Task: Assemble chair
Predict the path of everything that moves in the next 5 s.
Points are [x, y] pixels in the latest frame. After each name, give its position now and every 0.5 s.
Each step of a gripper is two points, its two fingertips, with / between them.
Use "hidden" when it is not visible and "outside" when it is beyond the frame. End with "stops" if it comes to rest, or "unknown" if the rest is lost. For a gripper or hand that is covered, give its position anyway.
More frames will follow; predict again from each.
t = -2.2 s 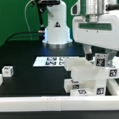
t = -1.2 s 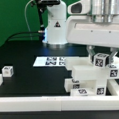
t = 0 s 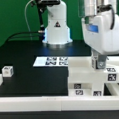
white chair assembly: [94, 76] [94, 77] [94, 77] [94, 77] [94, 77] [94, 77] [95, 77] [104, 76] [106, 76] [106, 76] [105, 76]
gripper: [97, 64]/[101, 67] [101, 65]/[100, 68] [97, 63]/[103, 69] [92, 63]/[108, 68] [92, 64]/[104, 67] [95, 65]/[99, 67] [100, 64]/[98, 67] [96, 63]/[103, 69] [91, 63]/[108, 69] [86, 50]/[112, 53] [79, 56]/[105, 59]

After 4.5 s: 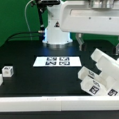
white chair assembly: [106, 76] [105, 76] [100, 76] [98, 77] [98, 77] [98, 77] [98, 77] [99, 76] [104, 76] [103, 77] [99, 76]
white cube nut: hidden hidden [112, 63] [107, 63] [106, 63] [106, 63] [107, 63] [108, 63] [114, 64] [111, 64] [107, 64]
gripper: [86, 50]/[112, 53] [79, 56]/[105, 59] [67, 63]/[92, 66] [64, 64]/[89, 67] [65, 50]/[92, 53] [93, 50]/outside [96, 62]/outside [103, 63]/[114, 65] [110, 65]/outside [109, 65]/[115, 68] [104, 66]/[104, 70]

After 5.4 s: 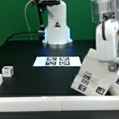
white chair assembly: [101, 74] [102, 73] [103, 74] [103, 74] [100, 74] [96, 74] [92, 74] [93, 75] stops
white cube nut: [115, 64] [118, 64] [118, 65] [118, 65] [112, 64] [104, 62] [96, 60] [98, 61] stops
gripper: [115, 66]/[114, 69] [117, 66]/[116, 69] [117, 64]/[116, 73] [115, 51]/[115, 57] [113, 50]/[113, 57] [103, 52]/[104, 58] [85, 57]/[84, 63] [81, 58]/[81, 63] [74, 50]/[75, 55] [57, 50]/[64, 54] [31, 53]/[46, 55]

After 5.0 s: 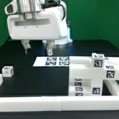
white cube nut: [8, 72] [8, 72] [8, 72] [8, 72] [9, 71] [19, 70] [30, 68] [34, 69] [38, 70] [38, 70] [37, 70]
gripper: [31, 53]/[46, 55] [13, 57]/[32, 56] [6, 59]/[25, 58] outside/[16, 66] [3, 71]/[16, 71] [22, 69]/[30, 68] [25, 69]/[32, 67] [33, 70]/[37, 68] [36, 72]/[37, 68] [38, 72]/[36, 69] [39, 72]/[33, 69]

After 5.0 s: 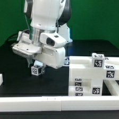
gripper: [39, 72]/[33, 69] [40, 73]/[28, 66] [39, 70]/[37, 63] [33, 68]/[41, 63] [26, 66]/[41, 63] [23, 65]/[41, 65] [25, 65]/[41, 68] [25, 62]/[39, 65] [28, 64]/[40, 69] [30, 66]/[42, 71] [33, 68]/[39, 70]

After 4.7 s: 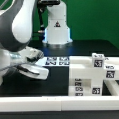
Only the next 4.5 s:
white cube nut: [98, 61] [98, 61] [98, 61] [98, 61] [98, 61] [98, 61] [98, 61] [98, 61] [98, 61] [95, 61]
white cube nut: hidden hidden [43, 44] [59, 41] [77, 39] [100, 43] [99, 46] [97, 49] [96, 49] [97, 48]
gripper: [31, 66]/[42, 71] [35, 65]/[40, 67] [40, 43]/[46, 44] [47, 42]/[55, 43] [67, 39]/[77, 39] [94, 43]/[104, 42] [92, 48]/[102, 48] [92, 49]/[102, 49] [90, 49]/[100, 49] [92, 49]/[102, 49]

